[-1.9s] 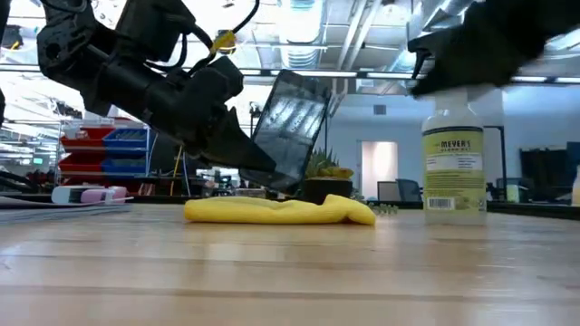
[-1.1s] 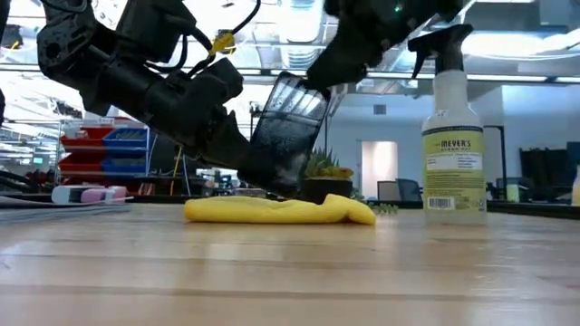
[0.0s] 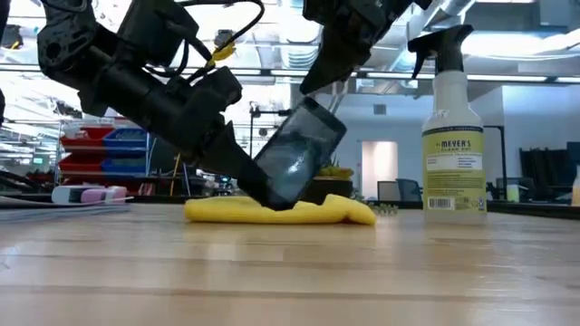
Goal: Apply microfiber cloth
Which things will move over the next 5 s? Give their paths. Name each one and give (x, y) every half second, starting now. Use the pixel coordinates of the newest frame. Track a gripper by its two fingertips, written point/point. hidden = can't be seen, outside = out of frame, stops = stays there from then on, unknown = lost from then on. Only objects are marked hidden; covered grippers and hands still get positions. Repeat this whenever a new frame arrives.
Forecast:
black smartphone: (293, 153) (293, 152) (293, 151) (292, 144) (284, 110) (299, 126) (295, 148) (285, 153) (281, 152) (285, 144) (282, 137)
yellow microfiber cloth: (280, 210) (280, 210) (280, 210) (280, 210) (280, 210) (280, 210) (271, 209) stops
left gripper: (268, 181)/(265, 176) (267, 181)/(264, 176) (266, 181)/(263, 176) (264, 179)/(262, 173) (254, 166)/(257, 158) (237, 167)/(236, 164) (234, 168)/(232, 165) (233, 161)/(231, 158) (230, 151)/(228, 147) (233, 144)/(232, 140) (240, 143)/(237, 139)
right gripper: (302, 91)/(306, 87) (307, 105)/(311, 95) (313, 118)/(317, 102) (316, 122)/(320, 103) (308, 91)/(317, 75) (321, 103)/(326, 87) (324, 132)/(318, 119) (315, 138)/(309, 128) (310, 139)/(304, 129) (311, 127)/(306, 118) (308, 119)/(307, 110)

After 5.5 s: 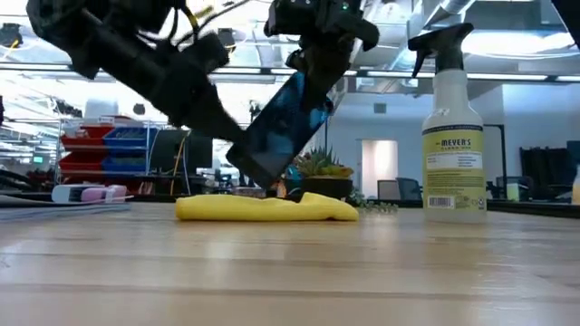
black smartphone: (280, 130) (283, 131) (283, 132) (289, 134) (289, 134) (289, 134) (288, 135) (273, 130) (216, 95) (185, 75) (172, 96)
yellow microfiber cloth: (266, 208) (266, 208) (266, 208) (266, 208) (266, 208) (266, 208) (266, 208) (266, 208) (266, 208) (266, 208) (268, 196)
left gripper: (246, 141)/(243, 138) (253, 154)/(249, 149) (262, 129)/(258, 125) (256, 147)/(254, 142) (254, 152)/(252, 147) (253, 153)/(251, 148) (252, 155)/(250, 149) (240, 146)/(237, 141) (189, 109)/(186, 105) (157, 88)/(154, 84) (144, 106)/(141, 103)
right gripper: (305, 111)/(307, 101) (309, 112)/(310, 102) (309, 112)/(310, 102) (315, 113)/(315, 103) (315, 113)/(315, 103) (314, 113)/(314, 103) (313, 112)/(314, 102) (311, 101)/(316, 92) (295, 96)/(301, 89) (251, 152)/(260, 147) (239, 193)/(251, 191)

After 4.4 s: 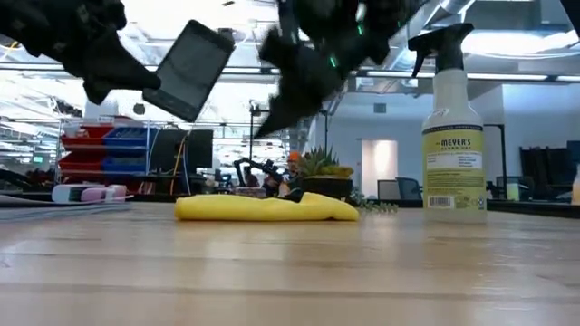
black smartphone: (188, 71) (172, 91) (169, 113) (166, 135) (166, 154) (199, 174) (226, 171) (243, 182) (242, 206) (236, 224) (236, 224)
yellow microfiber cloth: (266, 208) (266, 208) (280, 147) (295, 85) (306, 43) (298, 117) (282, 156) (288, 167) (286, 168) (284, 162) (345, 179)
left gripper: (160, 84)/(157, 81) (145, 103)/(142, 99) (138, 118)/(135, 118) (131, 133)/(127, 137) (124, 144)/(121, 152) (160, 164)/(159, 172) (192, 157)/(190, 166) (196, 149)/(195, 159) (166, 184)/(161, 187) (138, 210)/(131, 206) (129, 215)/(124, 211)
right gripper: (255, 138)/(263, 132) (237, 207)/(248, 206) (251, 133)/(261, 132) (265, 59)/(273, 59) (272, 0)/(279, 0) (254, 77)/(262, 78) (234, 134)/(242, 138) (241, 146)/(250, 149) (248, 142)/(256, 145) (252, 132)/(259, 134) (305, 163)/(312, 164)

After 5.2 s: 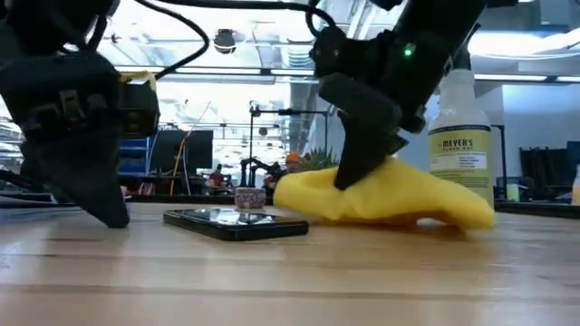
black smartphone: (236, 224) (236, 224) (223, 221) (210, 218) (198, 216) (213, 180) (228, 141) (246, 83) (255, 48) (256, 52) (238, 83)
yellow microfiber cloth: (384, 195) (381, 211) (380, 213) (379, 215) (379, 217) stops
left gripper: (122, 225)/(116, 223) (131, 225)/(145, 206) (145, 222)/(160, 203) (159, 219)/(175, 200) (172, 216)/(190, 197) (147, 195)/(153, 172) (138, 163)/(134, 144) (198, 89)/(186, 106) (242, 47)/(226, 80) (257, 66)/(247, 71) (237, 105)/(229, 105)
right gripper: (337, 187)/(344, 187) (236, 102)/(261, 134) (227, 133)/(254, 164) (218, 165)/(247, 194) (209, 196)/(240, 225) (219, 166)/(239, 179) (230, 130)/(242, 131) (248, 72)/(258, 76) (259, 36)/(268, 42) (261, 39)/(270, 45) (270, 80)/(280, 84)

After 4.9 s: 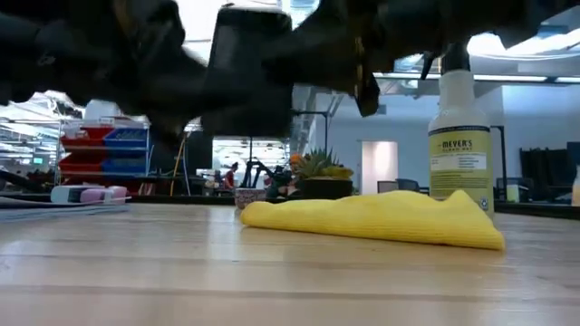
black smartphone: (248, 72) (195, 129) (181, 149) (187, 148) (186, 149) (186, 152) (190, 160) (195, 167) (204, 159) (219, 127) (230, 94)
yellow microfiber cloth: (374, 217) (374, 217) (359, 218) (371, 195) (279, 108) (244, 114) (247, 121) (251, 128) (260, 135) (276, 142) (285, 143)
left gripper: (248, 96)/(240, 95) (194, 143)/(186, 146) (180, 154)/(173, 159) (186, 151)/(179, 156) (184, 156)/(177, 160) (184, 157)/(177, 162) (191, 163)/(184, 168) (197, 169)/(190, 174) (206, 161)/(199, 166) (217, 135)/(211, 138) (226, 106)/(219, 108)
right gripper: (263, 60)/(271, 65) (298, 161)/(314, 158) (311, 210)/(325, 209) (332, 181)/(341, 186) (241, 70)/(248, 73) (198, 100)/(206, 103) (203, 106)/(211, 109) (208, 112)/(216, 115) (216, 116)/(224, 119) (227, 118)/(236, 120) (231, 117)/(240, 118)

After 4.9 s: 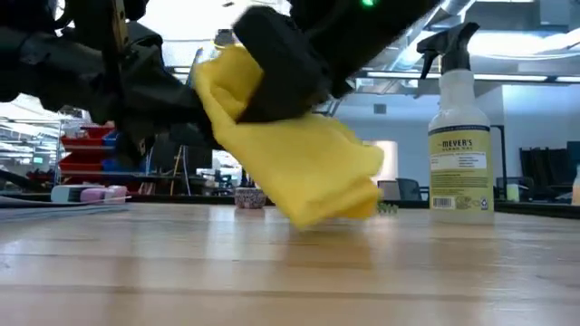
black smartphone: (231, 101) (227, 65) (229, 58) (231, 57) (231, 64) (229, 69) (224, 70) (223, 68) (226, 63) (225, 66) (220, 62)
yellow microfiber cloth: (290, 148) (263, 127) (273, 127) (279, 126) (277, 124) (288, 104) (317, 57) (311, 42) (282, 48) (277, 66) (286, 53)
left gripper: (227, 113)/(220, 115) (222, 77)/(216, 79) (225, 72)/(219, 74) (227, 73)/(221, 75) (228, 82)/(221, 84) (228, 87)/(222, 88) (227, 88)/(221, 87) (228, 86)/(222, 85) (231, 81)/(225, 81) (231, 86)/(225, 86) (226, 81)/(219, 81)
right gripper: (237, 120)/(246, 121) (209, 103)/(218, 107) (229, 111)/(237, 114) (237, 112)/(246, 114) (230, 102)/(239, 105) (240, 75)/(249, 77) (277, 21)/(286, 22) (277, 6)/(286, 8) (252, 16)/(261, 20) (252, 36)/(261, 40) (265, 24)/(274, 29)

